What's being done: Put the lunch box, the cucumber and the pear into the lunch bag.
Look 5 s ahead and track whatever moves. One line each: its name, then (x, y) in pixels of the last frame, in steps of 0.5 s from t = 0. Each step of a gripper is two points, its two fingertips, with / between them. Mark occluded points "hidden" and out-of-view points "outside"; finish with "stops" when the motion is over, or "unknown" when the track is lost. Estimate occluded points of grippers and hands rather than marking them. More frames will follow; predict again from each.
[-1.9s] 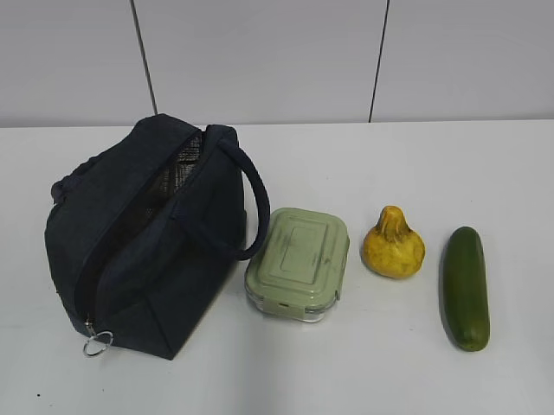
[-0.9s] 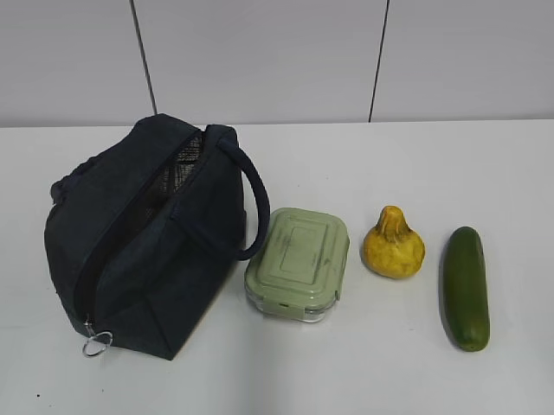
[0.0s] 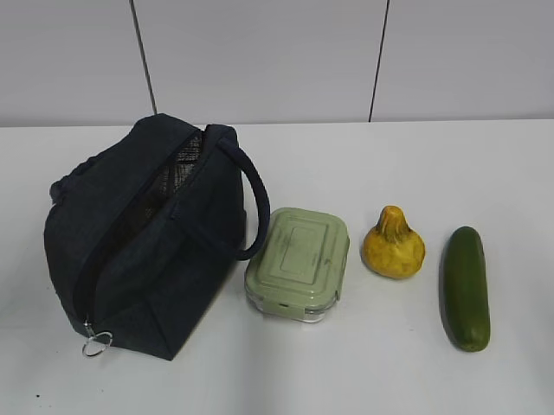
dark blue lunch bag: (149, 239) (149, 239) (149, 238) (150, 236) (151, 233) (153, 231) (154, 230) (154, 230) (157, 232) (160, 233) (161, 235)
green cucumber: (466, 289) (466, 289) (466, 289) (466, 289) (466, 289) (466, 289) (467, 289) (474, 288) (418, 209) (262, 109) (159, 115)
robot's left gripper: outside (16, 229)/(43, 237) (48, 223)/(74, 230) (79, 227)/(79, 227) (83, 222)/(83, 222) (85, 218)/(85, 218) (85, 214)/(86, 214) (85, 214)/(86, 214) (85, 220)/(86, 220) (94, 227)/(94, 227) (93, 227)/(93, 227)
robot's right gripper: outside outside (541, 274)/outside (510, 246)/(551, 243) (491, 241)/(530, 242) (451, 233)/(490, 237) (449, 254)/(490, 257) (448, 279)/(487, 282) (449, 199)/(482, 200) (210, 83)/(241, 87) (129, 94)/(160, 99)

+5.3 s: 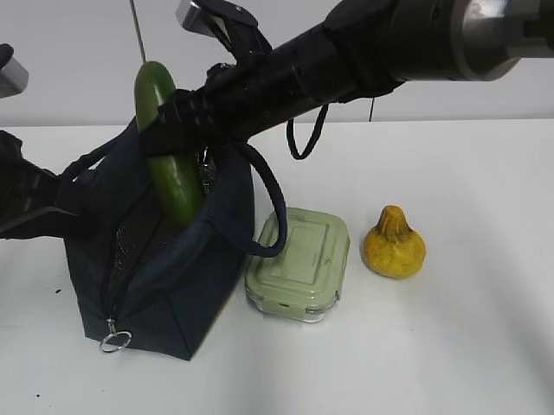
yellow pear: (393, 246) (393, 246) (393, 246) (393, 246) (391, 239) (331, 173) (211, 123) (171, 203) (160, 224) (151, 227) (151, 228)
robot's right gripper: (149, 146)/(177, 142) (140, 155)/(184, 147) (258, 102)/(294, 98) (366, 191)/(405, 177) (371, 234)/(400, 223) (372, 150)/(383, 147) (168, 87)/(179, 86) (180, 174)/(196, 169) (229, 151)/(261, 143) (342, 236)/(373, 247) (321, 250)/(352, 275)

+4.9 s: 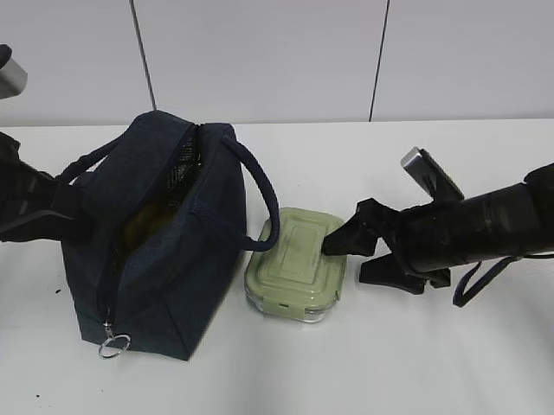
dark blue lunch bag: (157, 237) (157, 237) (157, 237) (157, 237) (159, 237) (170, 237) (173, 235) (171, 236) (170, 238) (171, 239) (198, 234)
green-lidded lunch box: (297, 265) (307, 253) (315, 219) (292, 85) (167, 102) (215, 183) (200, 208) (178, 226) (182, 238) (186, 239) (209, 239)
robot's left gripper: (90, 230)/(91, 230) (90, 232)/(91, 232) (90, 233)/(91, 233) (90, 233)/(90, 233) (90, 232)/(90, 232) (91, 226)/(91, 226) (99, 224)/(99, 224) (100, 229)/(100, 229) stops
robot's right gripper: (325, 248)/(358, 272) (313, 264)/(333, 283) (345, 225)/(362, 239) (316, 80)/(331, 98) (189, 103)/(210, 117) (239, 187)/(263, 192) (210, 204)/(235, 208) (168, 199)/(204, 203) (169, 167)/(208, 169) (233, 181)/(271, 175) (248, 161)/(248, 161)

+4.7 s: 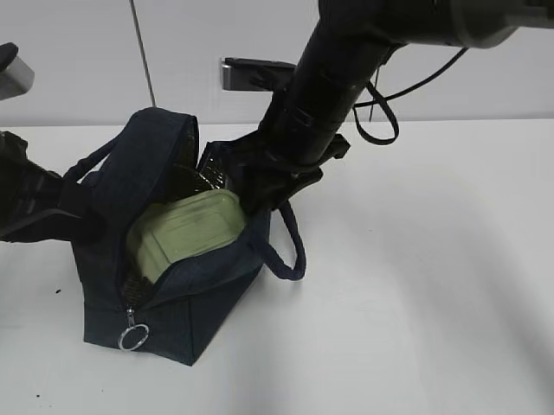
dark blue lunch bag: (171, 239) (218, 230) (246, 227) (243, 234) (241, 240) stops
green-lidded lunch box: (187, 239) (227, 239) (249, 239) (245, 239) (240, 238) stops
robot's left gripper: (100, 231)/(100, 231) (137, 207)/(137, 207) (196, 203)/(199, 203) (139, 179)/(164, 187) (60, 209)/(89, 221) (55, 205)/(81, 216) stops
robot's right gripper: (244, 207)/(265, 203) (261, 144)/(261, 144) (310, 190)/(314, 189) (302, 162)/(347, 149) (308, 221)/(354, 200) (314, 234)/(359, 214) (307, 238)/(348, 213) (244, 357)/(276, 312) (206, 402)/(235, 359) (175, 381)/(206, 345) (165, 363)/(196, 332)

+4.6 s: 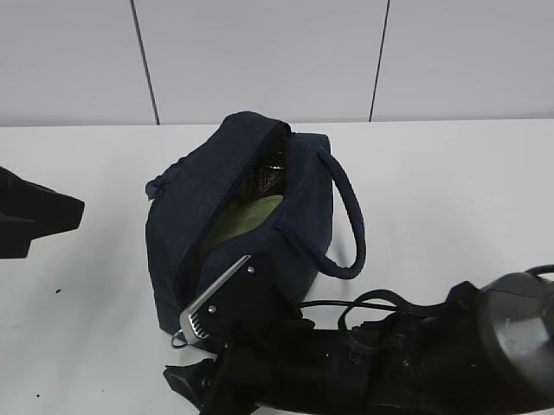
robot's left gripper: (57, 206)/(78, 214) (57, 206)/(78, 214) (58, 206)/(78, 214) (58, 206)/(78, 214) (58, 206)/(78, 214) (58, 207)/(79, 215) (58, 207)/(78, 215) (58, 207)/(79, 215) (58, 209)/(79, 217) (79, 240)/(98, 250) (137, 230)/(151, 247)
robot's right gripper: (172, 380)/(203, 344) (166, 363)/(197, 333) (167, 365)/(196, 337) (179, 350)/(195, 337) (184, 343)/(199, 332) (182, 344)/(198, 333) (184, 342)/(192, 336) (190, 348)/(190, 347) (195, 300)/(196, 300) (189, 251)/(189, 250) (194, 242)/(195, 242)

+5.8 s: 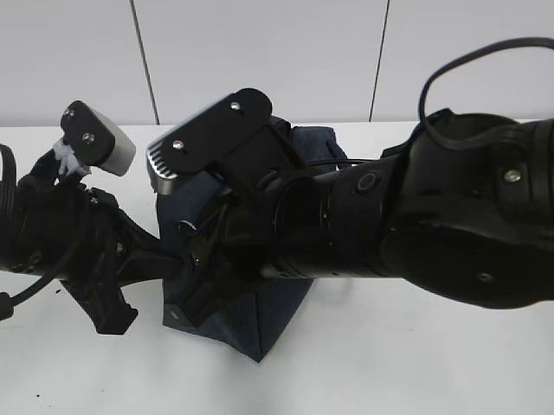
dark blue lunch bag: (247, 233) (244, 234) (245, 240) (244, 247) (242, 251) (244, 252) (245, 253) (246, 256) (244, 251) (235, 242) (229, 236)
robot's left gripper: (180, 264)/(181, 265) (176, 279)/(176, 279) (174, 292)/(174, 292) (159, 293)/(159, 293) (150, 294)/(150, 294) (112, 223)/(130, 243) (203, 128)/(222, 137) (237, 156)/(253, 164) (253, 173)/(253, 173) (225, 137)/(225, 137) (194, 140)/(217, 150)
robot's right gripper: (197, 244)/(198, 244) (188, 204)/(188, 203) (249, 139)/(249, 139) (309, 122)/(309, 122) (321, 122)/(321, 122) (322, 123)/(323, 122) (325, 127)/(325, 127) (326, 129)/(326, 128) (335, 125)/(335, 125) (359, 161)/(359, 161) (313, 119)/(348, 114)

